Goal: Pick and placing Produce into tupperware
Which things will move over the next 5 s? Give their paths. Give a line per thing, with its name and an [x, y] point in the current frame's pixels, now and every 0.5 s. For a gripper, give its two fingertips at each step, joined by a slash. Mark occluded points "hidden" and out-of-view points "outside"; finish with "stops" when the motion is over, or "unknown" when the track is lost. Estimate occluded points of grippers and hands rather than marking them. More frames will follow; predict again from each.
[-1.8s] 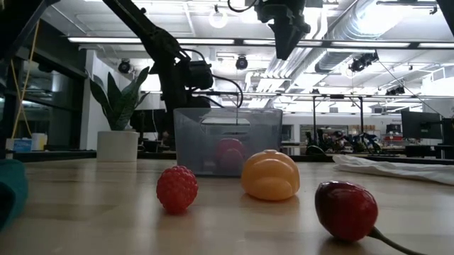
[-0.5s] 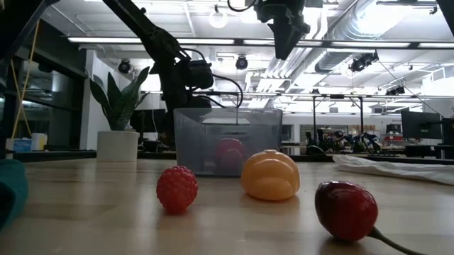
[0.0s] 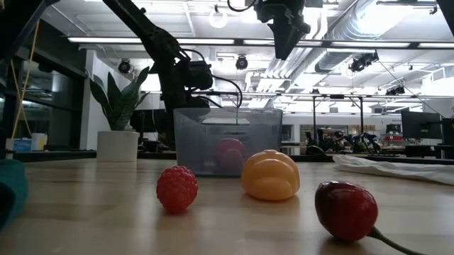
robot's left gripper: [185, 150]/[191, 149] [185, 150]/[193, 149] [187, 150]/[193, 149] [184, 154]/[190, 153] [181, 160]/[188, 160] [185, 159]/[192, 159] [187, 159]/[193, 158] [188, 159]/[192, 158] [185, 159]/[189, 158] [204, 127]/[208, 126] [202, 108]/[206, 106]
robot's right gripper: [278, 60]/[282, 61] [278, 60]/[282, 61] [277, 59]/[282, 61] [277, 59]/[282, 61] [277, 59]/[282, 61] [277, 59]/[281, 61] [276, 59]/[281, 61] [276, 59]/[281, 61] [276, 59]/[281, 61] [276, 59]/[281, 61] [292, 47]/[296, 49]

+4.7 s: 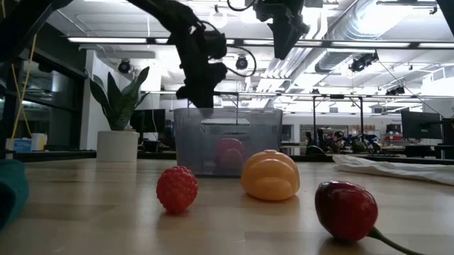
robot's left gripper: [207, 114]/[211, 112] [202, 107]/[206, 104] [207, 101]/[210, 98] [230, 68]/[232, 63] [238, 72]/[240, 66] [247, 97]/[249, 93] [258, 115]/[261, 111] [257, 122]/[261, 120] [256, 125]/[259, 123] [254, 126]/[260, 122] [248, 109]/[253, 106]
robot's right gripper: [277, 59]/[282, 61] [302, 28]/[306, 31] [315, 9]/[319, 14] [319, 10]/[321, 15] [323, 5]/[325, 10] outside stops

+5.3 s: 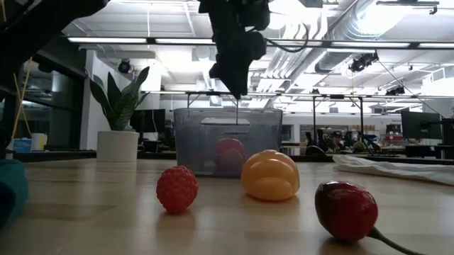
robot's left gripper: [238, 98]/[244, 95] [217, 99]/[223, 97] [197, 104]/[203, 103] [182, 136]/[189, 136] [190, 142]/[197, 142] [191, 143]/[205, 141] [191, 143]/[205, 141] [190, 144]/[204, 143] [189, 152]/[202, 151] stops

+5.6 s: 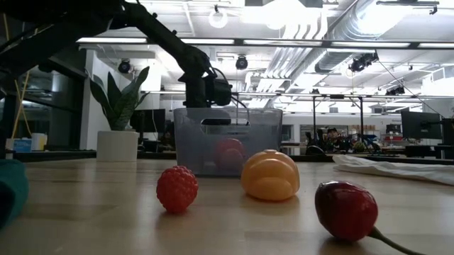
small pinkish-red fruit: hidden hidden hidden hidden hidden hidden hidden hidden hidden [213, 109] [226, 89]
robot's left gripper: [192, 154]/[205, 153] [193, 154]/[206, 153] [193, 154]/[205, 153] [192, 154]/[203, 153] [192, 154]/[203, 153] [193, 154]/[201, 153] [192, 154]/[199, 153] [191, 154]/[197, 153] [196, 137]/[202, 135] [209, 105]/[213, 102] [226, 90]/[230, 85]

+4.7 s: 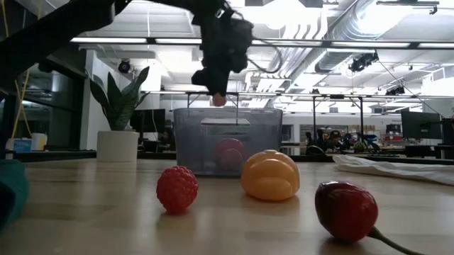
small pinkish-red fruit: [219, 99] [231, 83] [237, 96] [243, 109] [249, 123] [250, 135] [251, 148] [252, 158] stops
robot's left gripper: [217, 99]/[222, 95] [230, 84]/[233, 78] [244, 86]/[247, 80] [248, 107]/[251, 102] [249, 122]/[251, 117] [247, 124]/[251, 119] [243, 126]/[246, 121] [229, 121]/[232, 117] [224, 117]/[228, 114] [219, 121]/[223, 119] [217, 132]/[220, 131]

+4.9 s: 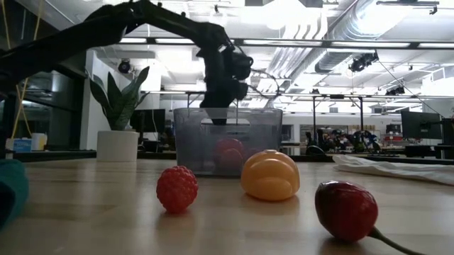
robot's left gripper: [219, 128]/[222, 127] [215, 143]/[218, 141] [215, 146]/[218, 144] [217, 151]/[220, 150] [218, 156]/[220, 154] [216, 160]/[218, 159] [217, 159]/[219, 159] [217, 159]/[218, 159] [212, 155]/[214, 155] [214, 132]/[216, 131] [214, 101]/[215, 99]

